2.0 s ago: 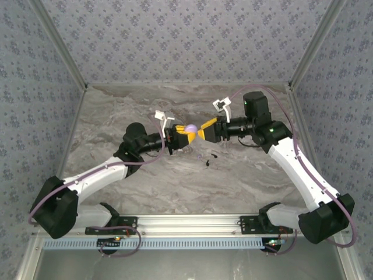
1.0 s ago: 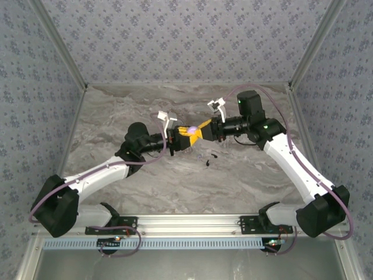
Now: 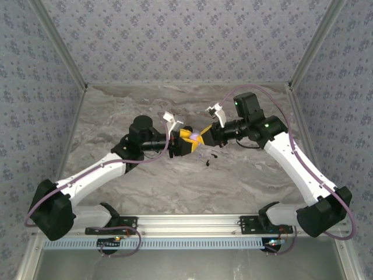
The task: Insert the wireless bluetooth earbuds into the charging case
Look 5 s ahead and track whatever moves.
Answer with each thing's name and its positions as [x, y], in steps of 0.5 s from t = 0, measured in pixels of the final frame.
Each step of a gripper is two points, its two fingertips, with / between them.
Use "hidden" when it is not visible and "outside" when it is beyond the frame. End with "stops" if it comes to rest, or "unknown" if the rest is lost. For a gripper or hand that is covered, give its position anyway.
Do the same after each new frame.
purple charging case: [195, 137] [196, 140] [197, 141] [199, 143] [199, 143] [194, 142] [189, 141] [186, 141] stops
robot's left gripper: [195, 138]/[198, 144] [196, 139]/[198, 145] [197, 143]/[198, 145] [198, 143]/[198, 145] [198, 145]/[199, 148] [193, 142]/[194, 145] [186, 142]/[188, 145] stops
robot's right gripper: [198, 139]/[200, 137] [199, 141]/[200, 139] [200, 142]/[201, 140] [201, 138]/[205, 134] [207, 129]/[215, 125] [209, 140]/[217, 140] [200, 154]/[207, 154] [197, 153]/[202, 153] [196, 154]/[201, 154] [197, 156]/[201, 155] [199, 155]/[202, 155]

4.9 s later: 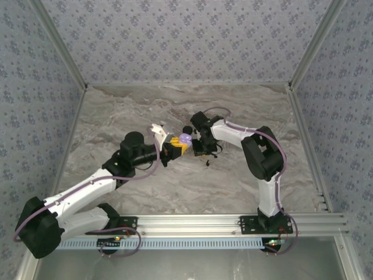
purple charging case: [185, 140] [185, 142] [185, 136] [186, 131] [188, 128] [188, 127] [188, 127] [188, 127] [186, 127] [174, 130] [164, 133]
purple earbud: [199, 157] [205, 146] [206, 125] [198, 120] [193, 123] [192, 123] [192, 124] [190, 124] [188, 126] [176, 129] [166, 132]
robot's left gripper: [184, 143]/[185, 145] [183, 145]/[185, 147] [185, 139]/[186, 140] [186, 135]/[188, 136] [188, 131]/[190, 132] [189, 130]/[190, 131] [189, 130]/[190, 130] [189, 130]/[191, 130] [189, 130]/[191, 131] [176, 133]/[178, 134] [162, 137]/[164, 138]
robot's right gripper: [198, 155]/[201, 155] [205, 144]/[207, 145] [207, 121]/[208, 122] [199, 116]/[201, 116] [194, 119]/[195, 119] [193, 119]/[195, 118] [193, 119]/[194, 119] [192, 121]/[193, 121] [191, 125]/[196, 123] [203, 123]/[213, 122] [187, 139]/[197, 139]

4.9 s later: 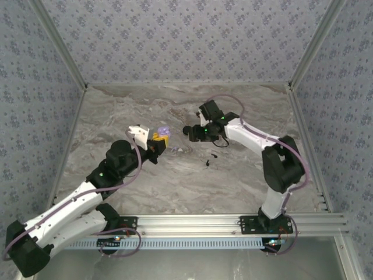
purple earbud: [174, 149] [174, 150] [175, 150] [176, 150] [184, 151] [191, 153] stops
robot's right gripper: [192, 138]/[201, 138] [176, 143]/[184, 142] [172, 148]/[180, 147] [173, 148]/[180, 147] [175, 148]/[179, 147] [192, 152]/[195, 151] [191, 152]/[199, 148] [195, 153]/[196, 153] [195, 156]/[197, 155] [194, 152]/[196, 151] [189, 148]/[195, 146]

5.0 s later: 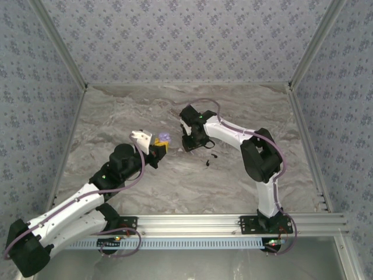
purple charging case: [164, 139] [165, 139] [166, 139] [166, 139] [166, 139] [167, 139] [170, 140] [176, 138] [182, 134] [185, 130] [184, 128]
purple earbud: [167, 138] [168, 138] [168, 138] [168, 138] [168, 138] [170, 139] [173, 139] [179, 137] [185, 133] [187, 129] hidden
purple earbud: [191, 153] [191, 153] [191, 153] [191, 153] [191, 153] [197, 152] hidden [191, 128] [185, 125] [181, 125] [181, 124]
robot's left gripper: [164, 141]/[166, 143] [164, 142]/[167, 143] [164, 142]/[167, 143] [164, 142]/[167, 143] [164, 142]/[167, 143] [166, 143]/[169, 144] [169, 143]/[171, 144] [176, 141]/[178, 142] [183, 137]/[185, 138] [185, 134]/[186, 134] [186, 130]/[187, 131]
robot's right gripper: [189, 148]/[195, 146] [188, 150]/[195, 147] [189, 151]/[195, 149] [188, 151]/[194, 149] [190, 150]/[194, 149] [196, 149]/[199, 149] [195, 135]/[198, 136] [191, 123]/[193, 123] [183, 121]/[185, 121] stops

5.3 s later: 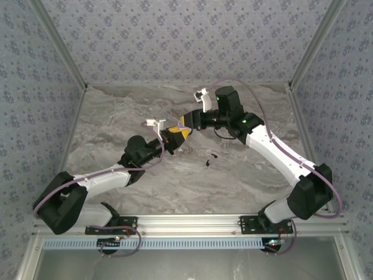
purple earbud: [181, 124] [181, 124] [181, 125] [181, 127] [181, 128] [181, 130] [182, 132] [183, 133] [184, 134] stops
robot's left gripper: [185, 129]/[186, 130] [184, 128]/[186, 129] [184, 129]/[185, 129] [184, 131]/[186, 132] [185, 132]/[186, 134] [184, 134]/[186, 135] [185, 135]/[186, 137] [186, 137]/[187, 138] [185, 137]/[187, 139] [187, 135]/[189, 137] [189, 135]/[190, 137]
robot's right gripper: [181, 120]/[184, 119] [181, 120]/[184, 119] [181, 121]/[185, 120] [181, 124]/[186, 123] [181, 127]/[185, 125] [183, 126]/[189, 123] [190, 126]/[193, 124] [186, 131]/[188, 130] [196, 123]/[199, 122] [200, 125]/[202, 125] [194, 127]/[196, 126]

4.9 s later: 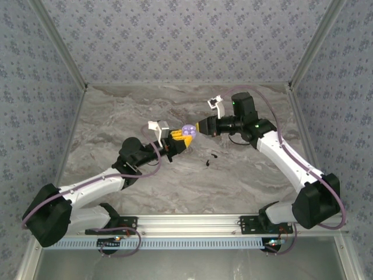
purple charging case: [189, 131] [189, 131] [189, 134] [183, 127] hidden hidden hidden hidden [167, 135] stops
robot's left gripper: [189, 134]/[190, 137] [190, 134]/[191, 136] [189, 134]/[191, 136] [184, 128]/[186, 129] [168, 136]/[170, 136] [169, 137]/[171, 136] [168, 137]/[170, 136] [159, 137]/[169, 134] [173, 117]/[182, 117] [181, 121]/[188, 121] [186, 127]/[191, 126]
robot's right gripper: [195, 127]/[197, 126] [194, 124]/[195, 124] [193, 128]/[194, 127] [201, 123]/[204, 123] [212, 125]/[215, 124] [214, 130]/[217, 129] [215, 131]/[218, 131] [215, 133]/[220, 133] [213, 136]/[219, 136] stops

